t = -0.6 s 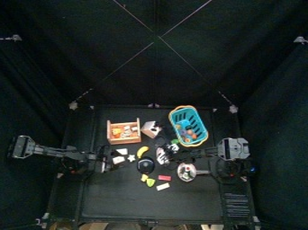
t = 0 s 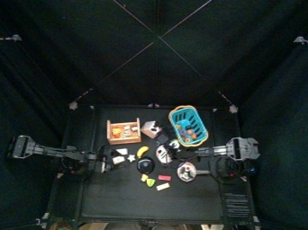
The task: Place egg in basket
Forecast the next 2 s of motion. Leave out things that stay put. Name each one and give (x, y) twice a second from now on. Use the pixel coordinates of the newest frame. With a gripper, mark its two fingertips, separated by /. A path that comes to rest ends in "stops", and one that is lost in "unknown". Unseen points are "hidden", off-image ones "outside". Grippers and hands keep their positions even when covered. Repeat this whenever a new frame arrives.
white egg: (162, 154) (173, 139) (180, 128) (182, 125) (182, 126)
robot's right gripper: (158, 152)/(164, 147) (166, 136)/(172, 131) (176, 123)/(183, 120) (179, 122)/(186, 120) (179, 124)/(187, 122)

